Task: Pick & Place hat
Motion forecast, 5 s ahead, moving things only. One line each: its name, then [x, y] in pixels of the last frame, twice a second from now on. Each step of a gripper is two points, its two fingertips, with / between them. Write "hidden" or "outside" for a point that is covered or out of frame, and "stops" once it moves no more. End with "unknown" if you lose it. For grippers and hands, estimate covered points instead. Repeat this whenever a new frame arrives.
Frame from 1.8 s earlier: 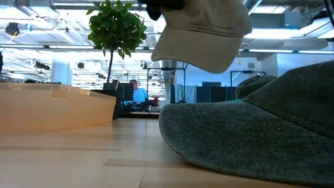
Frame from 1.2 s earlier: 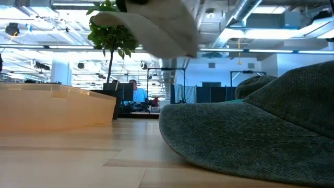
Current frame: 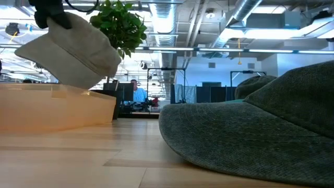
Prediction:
beige baseball cap: [72, 51] [70, 81] [70, 88] [70, 92] [72, 93] [72, 97] [69, 101] [68, 103] stops
robot's left gripper: [70, 29]/[70, 29] [72, 60]/[72, 60] [70, 76]/[70, 76] [71, 76]/[72, 75] [65, 79]/[67, 78] [62, 70]/[63, 68] [63, 55]/[65, 50] [86, 30]/[86, 29] [111, 27]/[111, 27] [131, 17]/[131, 17] [131, 16]/[131, 16]
robot's right gripper: outside outside outside outside outside outside outside outside outside [230, 31]/[234, 33] [301, 32]/[302, 33]

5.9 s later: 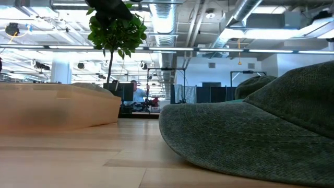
beige baseball cap: hidden hidden hidden [284, 97] [270, 56] [233, 27] [195, 8] hidden [186, 2] [178, 3] [171, 3]
robot's left gripper: [132, 17]/[132, 17] [133, 19]/[133, 19] [133, 20]/[133, 20] [133, 19]/[133, 19] [133, 19]/[133, 18] [142, 11]/outside [153, 6]/outside outside outside outside outside
robot's right gripper: outside outside outside outside [282, 26]/[283, 27] outside outside outside outside outside outside

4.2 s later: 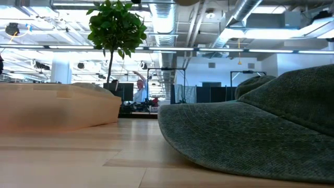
beige baseball cap: [186, 2] [173, 4] [170, 2] [158, 4] [112, 18] [82, 36] [80, 46] [70, 58] [65, 67] [63, 75] [60, 83]
robot's left gripper: outside outside outside outside outside outside [113, 8]/[113, 8] [96, 50]/[96, 50] [79, 52]/[79, 52] [75, 65]/[75, 65] [71, 74]/[71, 74]

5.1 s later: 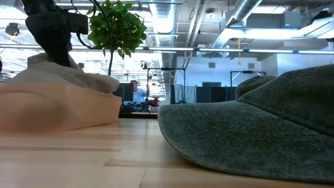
beige baseball cap: [60, 85] [65, 88] [70, 92] stops
dark green baseball cap: [262, 125] [262, 125] [262, 125] [262, 125] [262, 125] [262, 125] [262, 125] [262, 125] [262, 125] [259, 122] [250, 113]
robot's left gripper: [71, 74]/[71, 73] [77, 66]/[77, 65] [81, 51]/[81, 46] [98, 31]/[98, 25] [131, 12]/[131, 12] [163, 9]/[163, 9] [150, 15]/[150, 15] [146, 11]/[146, 11] stops
robot's right gripper: outside outside outside outside/[202, 5] [235, 10]/[236, 12] outside outside outside outside outside outside

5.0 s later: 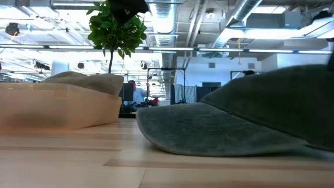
dark green baseball cap: [250, 113] [229, 103] [206, 65] [210, 41] [238, 41] [242, 60] [246, 78] [250, 87] [256, 89] [261, 91] [261, 91]
robot's left gripper: [147, 9]/[147, 9] [147, 9]/[147, 9] outside outside outside outside outside outside outside outside [122, 3]/[122, 3]
robot's right gripper: outside [275, 75]/[277, 76] [235, 15]/[236, 16] outside [236, 2]/[236, 2] [241, 12]/[241, 12] [250, 46]/[250, 46] [262, 64]/[262, 64] [275, 69]/[276, 69] [274, 53]/[280, 55] [248, 20]/[248, 21]

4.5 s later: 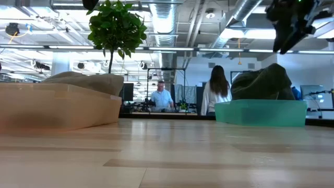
robot's left gripper: outside [122, 3]/[122, 3] [114, 21]/[114, 21] [103, 25]/[103, 25] [90, 17]/[90, 17] [79, 19]/[79, 19] [78, 33]/[78, 33] stops
robot's right gripper: [274, 53]/[280, 55] [248, 20]/[248, 21] [223, 37]/[223, 37] [200, 37]/[200, 37] [198, 38]/[198, 38] [198, 39]/[198, 39] [198, 40]/[198, 40] [212, 46]/[212, 46] [218, 71]/[218, 71] [238, 74]/[238, 74] [247, 66]/[247, 66]

